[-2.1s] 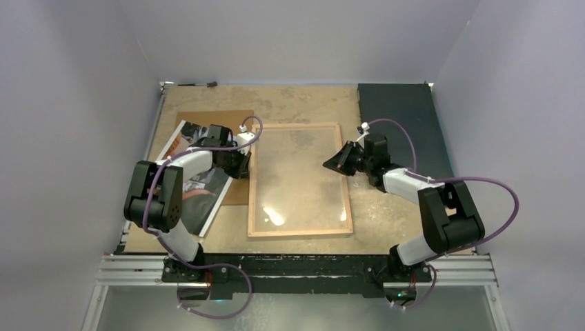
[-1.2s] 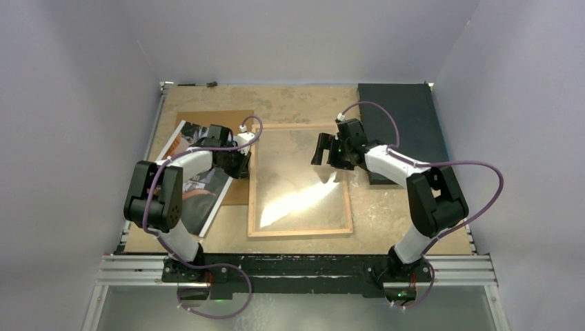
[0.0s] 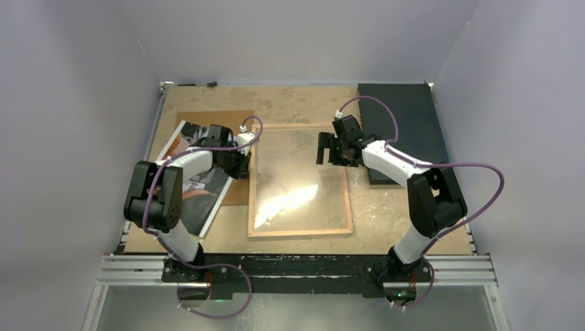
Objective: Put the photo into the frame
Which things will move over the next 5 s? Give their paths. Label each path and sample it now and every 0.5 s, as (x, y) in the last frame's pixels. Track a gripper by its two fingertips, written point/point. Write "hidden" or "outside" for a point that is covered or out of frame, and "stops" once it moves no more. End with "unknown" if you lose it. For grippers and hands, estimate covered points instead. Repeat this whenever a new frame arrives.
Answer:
robot's right gripper: (318, 162)/(341, 164) (319, 161)/(343, 162) (316, 160)/(340, 162) (316, 163)/(339, 165) (322, 156)/(344, 160) (320, 161)/(341, 165) (319, 158)/(338, 163) (305, 162)/(322, 168) (313, 155)/(333, 160) (316, 166)/(337, 169) (313, 165)/(333, 168)

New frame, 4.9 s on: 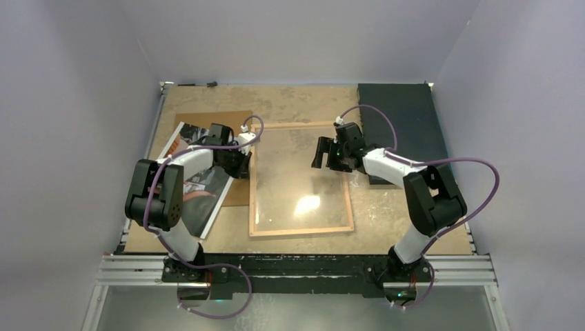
wooden picture frame: (300, 178) (300, 178) (300, 178) (300, 178) (299, 177) (291, 165) (288, 158) (286, 155) (284, 154) (281, 152) (278, 151)
clear plastic sheet: (300, 178) (300, 178) (300, 178) (300, 178) (299, 177) (291, 165) (288, 158) (285, 156) (283, 155) (279, 154) (274, 153)
robot's left gripper: (248, 176)/(249, 177) (248, 176)/(249, 177) (246, 179)/(248, 180) (247, 178)/(248, 179) (249, 177)/(250, 178) (245, 173)/(245, 173) (245, 170)/(245, 170) (252, 171)/(252, 171) (249, 177)/(251, 178) (244, 139)/(259, 151) (260, 139)/(273, 152)
robot's right gripper: (314, 165)/(334, 168) (308, 166)/(329, 168) (314, 151)/(338, 155) (325, 172)/(349, 177) (322, 173)/(343, 178) (318, 152)/(336, 160) (302, 144)/(307, 149) (294, 155)/(299, 163) (293, 147)/(299, 153) (293, 146)/(297, 152) (280, 144)/(282, 150)

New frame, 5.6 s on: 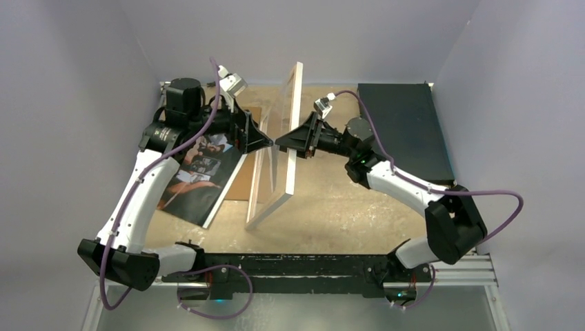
wooden picture frame: (275, 149) (270, 147) (267, 146) (267, 145) (268, 145) (268, 145) (268, 146) (271, 146) (279, 150) (287, 159) (291, 169)
clear plastic sheet: (269, 152) (261, 151) (259, 149) (259, 149) (259, 149) (259, 149) (257, 149) (255, 148) (253, 146) (252, 137) (250, 122)
robot's left gripper: (259, 125)/(273, 141) (266, 137)/(283, 156) (253, 131)/(273, 152) (256, 131)/(275, 153) (251, 137)/(268, 156) (253, 143)/(268, 162) (251, 143)/(262, 155) (248, 146)/(255, 155) (251, 146)/(251, 147) (244, 137)/(245, 137) (234, 110)/(235, 110)
robot's right gripper: (276, 141)/(277, 146) (266, 138)/(267, 142) (264, 137)/(265, 141) (264, 137)/(265, 142) (264, 137)/(265, 142) (263, 138)/(265, 142) (263, 137)/(265, 141) (263, 139)/(266, 143) (286, 146)/(291, 150) (309, 175)/(315, 177) (322, 188)/(329, 189)

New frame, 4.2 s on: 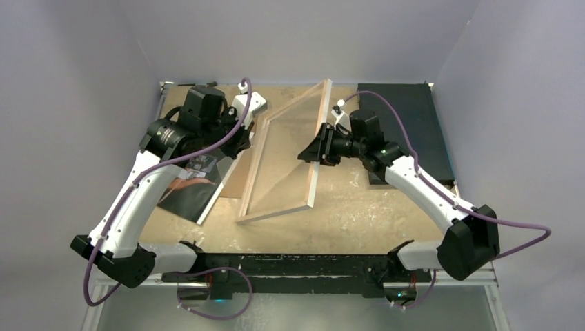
wooden picture frame: (285, 154) (289, 164) (293, 174) (295, 180) stops
clear plastic sheet: (252, 144) (251, 130) (249, 115) (249, 114) (252, 128) (254, 143) (266, 153) (282, 164) (289, 171) stops
robot's left gripper: (249, 144)/(250, 144) (240, 128)/(241, 129) (230, 100)/(230, 100) (226, 96)/(227, 96) (232, 116)/(233, 116) (244, 119)/(244, 120) (257, 135)/(257, 135) (273, 153)/(273, 154) (277, 158)/(282, 168) (259, 135)/(279, 157) (212, 129)/(226, 132)
robot's right gripper: (299, 157)/(305, 160) (315, 182)/(321, 183) (332, 192)/(337, 192) (331, 190)/(349, 190) (307, 128)/(328, 137) (269, 107)/(286, 121) (276, 109)/(292, 124) (290, 133)/(305, 145) (302, 144)/(304, 146) (312, 163)/(312, 163) (301, 137)/(301, 137)

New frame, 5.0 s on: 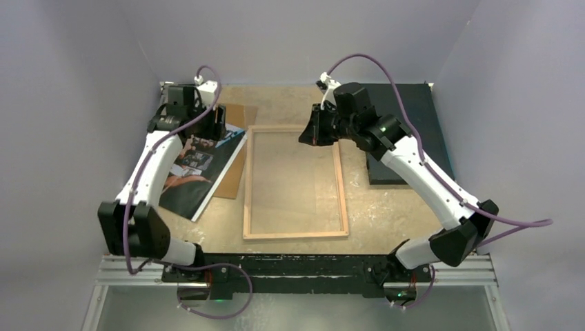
clear plastic sheet: (292, 174) (295, 176) (297, 179) (298, 180) (297, 178) (297, 180) (297, 181) stops
robot's left gripper: (212, 130)/(226, 133) (238, 155)/(249, 158) (251, 158)/(256, 159) (258, 152)/(265, 154) (224, 127)/(238, 127) (209, 138)/(224, 139) (217, 155)/(227, 156) (243, 173)/(248, 174) (244, 181)/(246, 182) (246, 187)/(247, 187) (247, 187)/(247, 187)
robot's right gripper: (301, 137)/(301, 137) (327, 148)/(327, 148) (332, 157)/(332, 157) (330, 162)/(330, 162) (317, 144)/(317, 144) (312, 156)/(312, 156) (314, 162)/(314, 162) (321, 158)/(321, 158) (324, 168)/(324, 168) (325, 179)/(325, 179) (326, 177)/(326, 177)

